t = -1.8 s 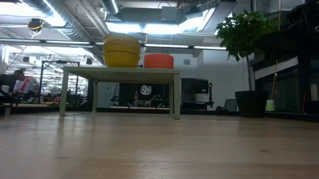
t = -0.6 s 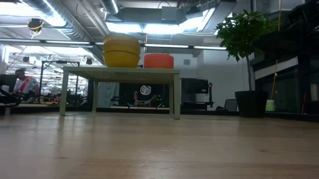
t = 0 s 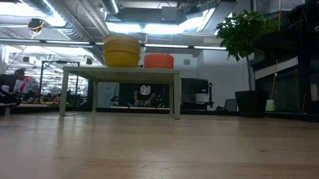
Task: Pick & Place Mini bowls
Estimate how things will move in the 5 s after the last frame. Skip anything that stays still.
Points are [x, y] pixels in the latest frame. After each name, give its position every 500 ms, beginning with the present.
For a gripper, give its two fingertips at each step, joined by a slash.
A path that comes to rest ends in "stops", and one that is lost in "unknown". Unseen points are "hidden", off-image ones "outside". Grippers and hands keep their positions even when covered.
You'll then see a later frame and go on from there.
yellow mini bowl: hidden hidden hidden hidden hidden hidden [100, 5] [112, 5] [129, 2] [130, 8] [125, 21]
robot's left gripper: outside outside outside outside outside outside outside outside outside [126, 2]/[126, 2] [118, 25]/[118, 24]

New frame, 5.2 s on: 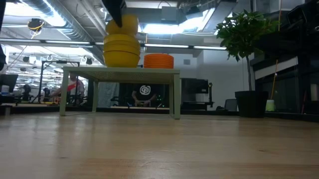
yellow mini bowl: [122, 26] [120, 31] [121, 37] [121, 40] stops
robot's left gripper: [117, 25]/[117, 25] [116, 28]/[116, 28] [115, 36]/[114, 36] [117, 32]/[116, 31] [118, 25]/[116, 22] [111, 3]/outside [109, 20]/[105, 14] [94, 51]/[91, 47] [92, 51]/[92, 49] [88, 49]/[87, 47] [89, 49]/[88, 47]

